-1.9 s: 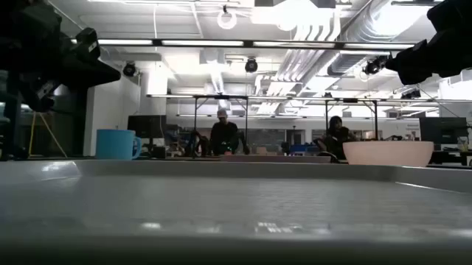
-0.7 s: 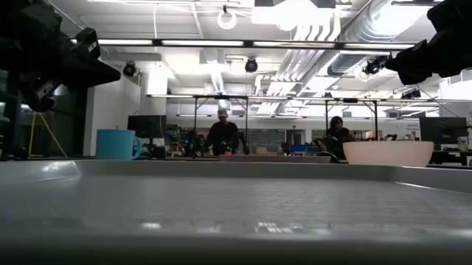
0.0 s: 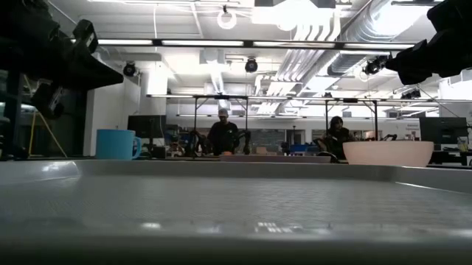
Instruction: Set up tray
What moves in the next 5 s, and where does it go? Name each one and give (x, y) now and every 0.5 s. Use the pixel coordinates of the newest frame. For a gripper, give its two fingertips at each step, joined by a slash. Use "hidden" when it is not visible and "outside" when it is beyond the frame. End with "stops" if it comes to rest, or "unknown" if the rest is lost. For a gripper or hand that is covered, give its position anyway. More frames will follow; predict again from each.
robot's left gripper: (122, 75)/(120, 78) (119, 74)/(118, 75) (119, 73)/(117, 72) (124, 69)/(123, 67) (128, 57)/(128, 55) outside outside outside outside outside (137, 44)/(139, 39)
robot's right gripper: (384, 84)/(384, 84) (384, 84)/(384, 84) (384, 84)/(384, 84) (384, 83)/(384, 83) (374, 35)/(374, 35) (370, 31)/(370, 31) (372, 21)/(372, 21) outside outside (319, 20)/(319, 20) (313, 15)/(313, 15)

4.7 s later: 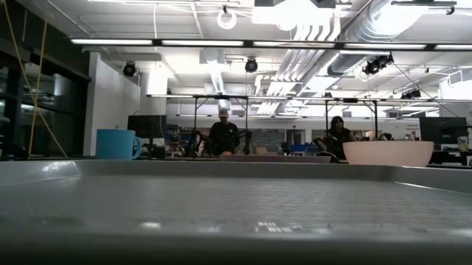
blue mug: (117, 145) (117, 145) (117, 145) (117, 145) (117, 145) (117, 145) (117, 145) (117, 145) (115, 145) (126, 139) (155, 109)
robot's left gripper: outside (153, 73)/(155, 67) (132, 92)/(136, 88) (119, 110)/(119, 109) (119, 112)/(125, 111) (117, 123)/(124, 123) (116, 132)/(122, 132) (119, 135)/(124, 135) (115, 144)/(118, 144) (124, 140)/(124, 140) (168, 106)/(168, 105)

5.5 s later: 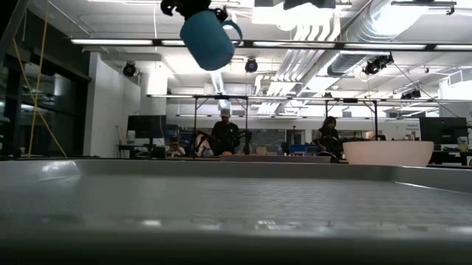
blue mug: (209, 40) (210, 33) (212, 33) (213, 34) (217, 39) (233, 57) (260, 62) (288, 73) (310, 105) (332, 135) (378, 126)
robot's left gripper: (217, 40)/(216, 40) (219, 34)/(219, 34) (221, 33)/(220, 33) (222, 33)/(221, 33) (230, 38)/(222, 34) (209, 37)/(200, 30) (192, 45)/(188, 44) (198, 46)/(197, 46) (201, 58)/(201, 59) stops
robot's right gripper: (280, 21)/(280, 22) (244, 27)/(244, 38) (234, 29)/(235, 38) (235, 34)/(235, 35) (236, 39)/(237, 40) (253, 59)/(253, 59) (287, 52)/(288, 53) (326, 64)/(326, 65) (339, 105)/(340, 106) (365, 148)/(365, 148) (370, 150)/(370, 150)

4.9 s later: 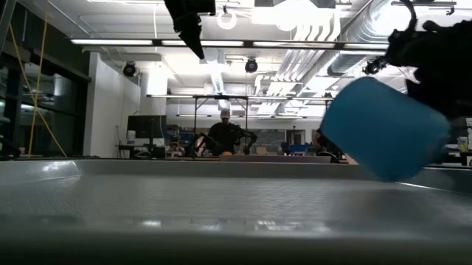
blue mug: (384, 129) (355, 115) (326, 101) (335, 125) (341, 136) (339, 136) (336, 135) (345, 139) stops
robot's right gripper: (380, 157)/(380, 157) (337, 115)/(337, 115) (339, 119)/(339, 119) (346, 144)/(346, 144) (351, 148)/(351, 148) (348, 134)/(350, 133) (357, 128)/(358, 128) (364, 132)/(366, 131) (373, 138)/(376, 136) (368, 106)/(372, 108) (327, 53)/(333, 58)

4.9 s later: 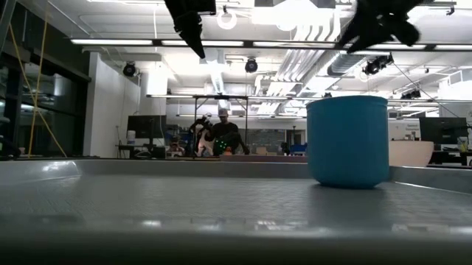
purple plate: (275, 160) (275, 160) (275, 160) (275, 160) (275, 160) (275, 160) (273, 160) (274, 160) (273, 149) (269, 131) (268, 80)
robot's left gripper: (204, 58)/(204, 58) (203, 58)/(204, 58) (198, 61)/(196, 60) (185, 61)/(183, 62) stops
robot's right gripper: (335, 59)/(341, 64) (306, 76)/(311, 82) (283, 100)/(288, 102) (295, 135)/(303, 137) (308, 163)/(317, 165) (303, 166)/(312, 169) (304, 172)/(311, 173) (308, 173)/(308, 173) (308, 172)/(308, 172) (298, 141)/(298, 141) (293, 98)/(293, 98)

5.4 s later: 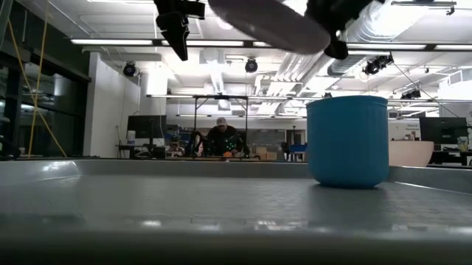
blue mug: (347, 141) (347, 141) (347, 141) (349, 141) (365, 142) (371, 142) (371, 142) (371, 142) hidden (372, 142) (374, 143)
purple plate: (268, 21) (252, 12) (196, 59) (184, 119) (204, 133) (225, 77) (243, 97) (262, 121) (285, 163) (290, 177) (299, 176)
robot's left gripper: (186, 60)/(184, 61) (195, 58)/(193, 57) (195, 54)/(194, 54) (193, 46)/(192, 45) stops
robot's right gripper: (296, 60)/(296, 60) (287, 47)/(287, 47) (246, 95)/(246, 95) (246, 133)/(246, 133) (260, 140)/(260, 140) (256, 131)/(256, 131) (255, 134)/(255, 134) (267, 148)/(267, 148) (279, 161)/(279, 161) (283, 177)/(283, 177) (291, 181)/(291, 181)

